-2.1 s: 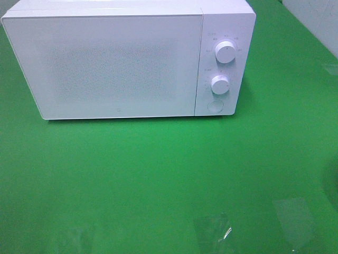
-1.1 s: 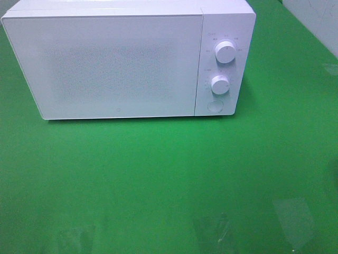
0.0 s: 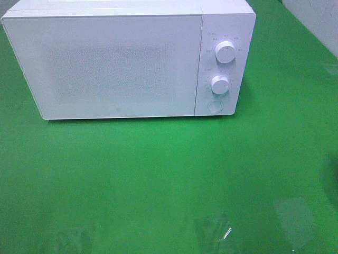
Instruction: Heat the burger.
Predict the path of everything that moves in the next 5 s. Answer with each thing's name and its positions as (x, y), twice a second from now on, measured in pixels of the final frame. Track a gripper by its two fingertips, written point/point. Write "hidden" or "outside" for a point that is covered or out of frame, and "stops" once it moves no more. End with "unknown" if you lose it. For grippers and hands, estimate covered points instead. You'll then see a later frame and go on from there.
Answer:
black robot gripper: outside (322, 29)/(327, 19) (300, 52)/(301, 37) (267, 70)/(272, 45) (246, 87)/(255, 57) (226, 112)/(236, 90) (219, 117)/(230, 101) (238, 117)/(231, 102) (235, 120)/(233, 115) (225, 124)/(224, 119) (219, 115)/(218, 111)

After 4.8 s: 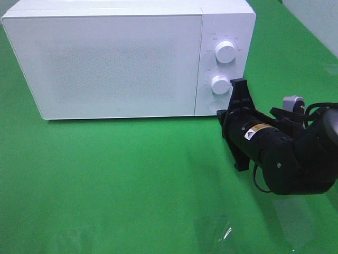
white microwave door: (109, 67) (109, 67) (109, 67) (109, 67) (109, 67) (109, 67) (99, 90) (71, 113) (62, 119) (59, 121) (59, 121)
black robot gripper: (220, 116)/(218, 112) (218, 113)/(217, 109) (217, 110)/(215, 106) (215, 109)/(214, 105) (214, 108)/(213, 104) (212, 108)/(211, 104) (211, 108)/(210, 104) (211, 108)/(210, 104) (214, 105)/(213, 101) (219, 101)/(218, 96) (214, 104)/(206, 80)

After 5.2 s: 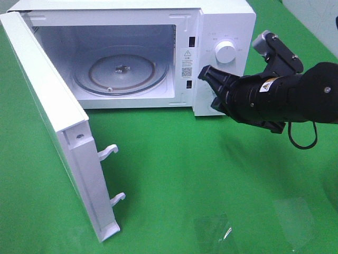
black robot gripper: (213, 105)/(201, 74) (209, 149)/(222, 139) (260, 155)/(268, 139) (310, 162)/(314, 138) (332, 169)/(332, 144) (335, 177)/(331, 155) (337, 185)/(331, 167) (337, 187)/(334, 171) (337, 182)/(337, 168) (337, 179)/(337, 171) (337, 175)/(337, 168)

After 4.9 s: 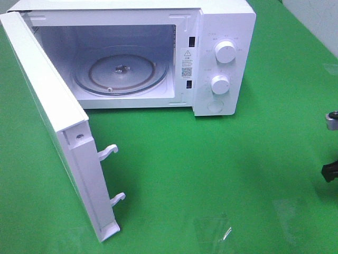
pink plate: hidden hidden hidden hidden hidden (337, 172) (337, 172) (337, 170) (337, 165) (334, 159) (321, 152)
burger with lettuce and cheese: hidden hidden hidden hidden hidden hidden (337, 138) (337, 136) (336, 132) (328, 126) (310, 121)
black robot gripper: (337, 176)/(337, 169) (337, 171)/(337, 165) (337, 167)/(337, 161) (337, 177)/(337, 171) (337, 188)/(337, 182) (337, 190)/(337, 184) (337, 191)/(337, 185) (337, 190)/(337, 184) (337, 186)/(337, 180) (337, 181)/(337, 175) (329, 176)/(331, 170)

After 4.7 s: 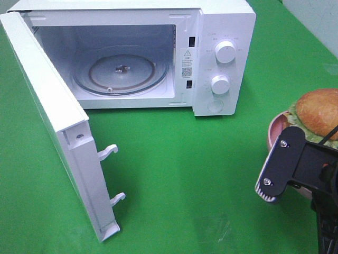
pink plate: (332, 156) (313, 150) (295, 145) (276, 140) (253, 137) (239, 137) (226, 137) (212, 136) (203, 140) (205, 147) (211, 147)
burger with lettuce and cheese: (323, 123) (302, 119) (280, 115) (258, 111) (231, 109) (217, 110) (202, 112) (188, 114) (179, 120) (180, 128) (186, 128)
black robot gripper: (337, 179)/(337, 173) (324, 174)/(326, 168) (312, 170)/(313, 163) (300, 166)/(301, 160) (282, 164)/(283, 158) (272, 165)/(273, 159) (262, 167)/(263, 160) (253, 170)/(254, 163) (246, 175)/(247, 168) (247, 181)/(249, 174) (255, 175)/(257, 169)

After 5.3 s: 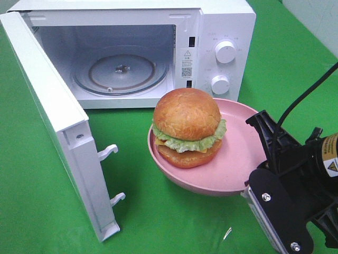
pink plate: (212, 147) (214, 148) (215, 130) (213, 122) (201, 116) (184, 115) (173, 109) (158, 102) (144, 95) (135, 89) (126, 82)
burger with lettuce and cheese: (188, 128) (191, 128) (193, 110) (190, 103) (179, 98) (163, 97) (152, 91) (138, 86) (126, 80) (117, 74) (110, 67)
black robot gripper: (257, 173)/(259, 167) (259, 174)/(261, 167) (256, 159)/(258, 152) (253, 151)/(255, 145) (240, 145)/(243, 138) (221, 141)/(223, 134) (204, 132)/(206, 126) (186, 122)/(189, 116) (170, 113)/(173, 106) (160, 104)/(162, 98) (150, 95)/(152, 89)

